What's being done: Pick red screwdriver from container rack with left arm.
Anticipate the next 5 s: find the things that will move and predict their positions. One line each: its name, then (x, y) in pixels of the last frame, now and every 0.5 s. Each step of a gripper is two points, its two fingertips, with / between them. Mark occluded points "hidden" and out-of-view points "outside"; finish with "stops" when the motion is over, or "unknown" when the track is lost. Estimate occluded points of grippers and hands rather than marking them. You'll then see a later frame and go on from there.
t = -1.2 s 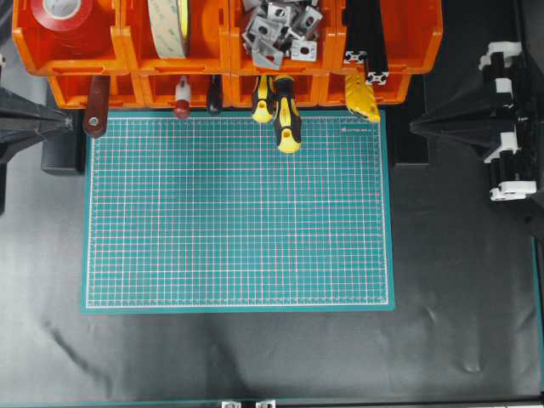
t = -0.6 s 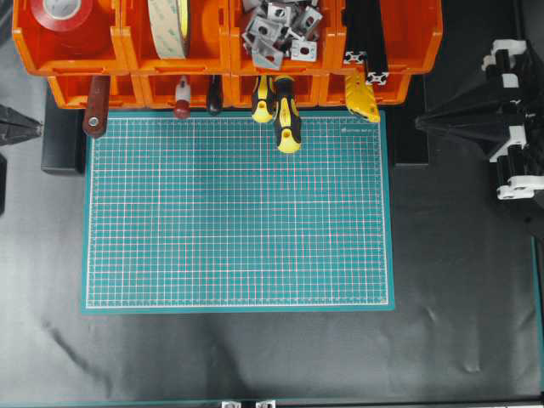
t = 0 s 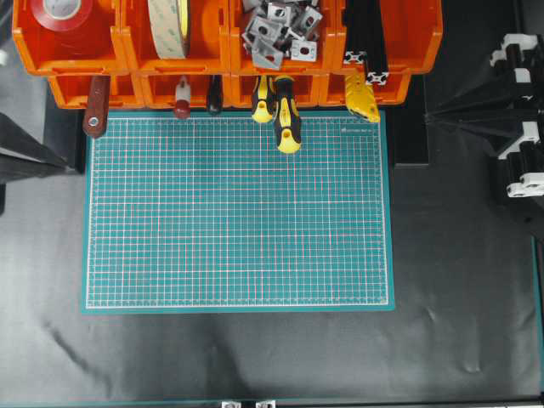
red screwdriver: (184, 75) (184, 75) (184, 75) (184, 75) (184, 75) (184, 75) (185, 75) (185, 75) (185, 96) (198, 162) (224, 224)
robot's left gripper: (70, 159)/(68, 166) (140, 160)/(138, 165) (181, 173)/(180, 178) (190, 157)/(189, 162) (192, 108)/(187, 166) (195, 90)/(191, 150) (189, 84)/(185, 142) (187, 98)/(186, 124) (186, 124)/(184, 145) (178, 177)/(178, 200) (211, 281)/(203, 296)
robot's right gripper: (436, 121)/(435, 111) (436, 121)/(435, 111) (437, 131)/(436, 121) (447, 147)/(445, 137) (457, 152)/(455, 142) (473, 150)/(471, 140) (473, 151)/(471, 140) (473, 151)/(471, 141) (474, 151)/(472, 141) (475, 151)/(472, 141) (481, 149)/(478, 139)

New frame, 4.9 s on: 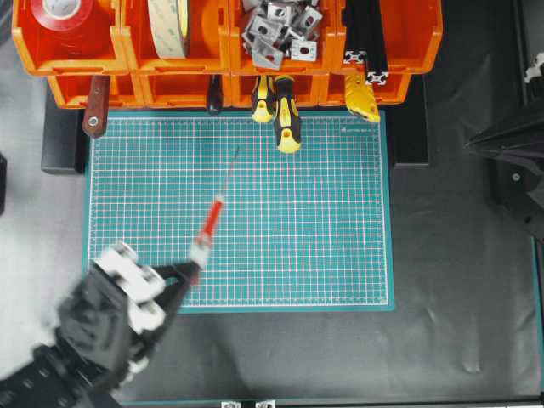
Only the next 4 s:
red screwdriver: (212, 222) (267, 231) (250, 198) (251, 189) (263, 198) (286, 214) (297, 213) (307, 213) (314, 212)
robot's left gripper: (196, 267)/(190, 285) (250, 273)/(239, 286) (236, 232)/(224, 244) (237, 219)/(225, 231) (241, 215)/(222, 235) (248, 211)/(222, 251) (216, 211)/(207, 270) (158, 201)/(155, 271) (101, 173)/(97, 248)

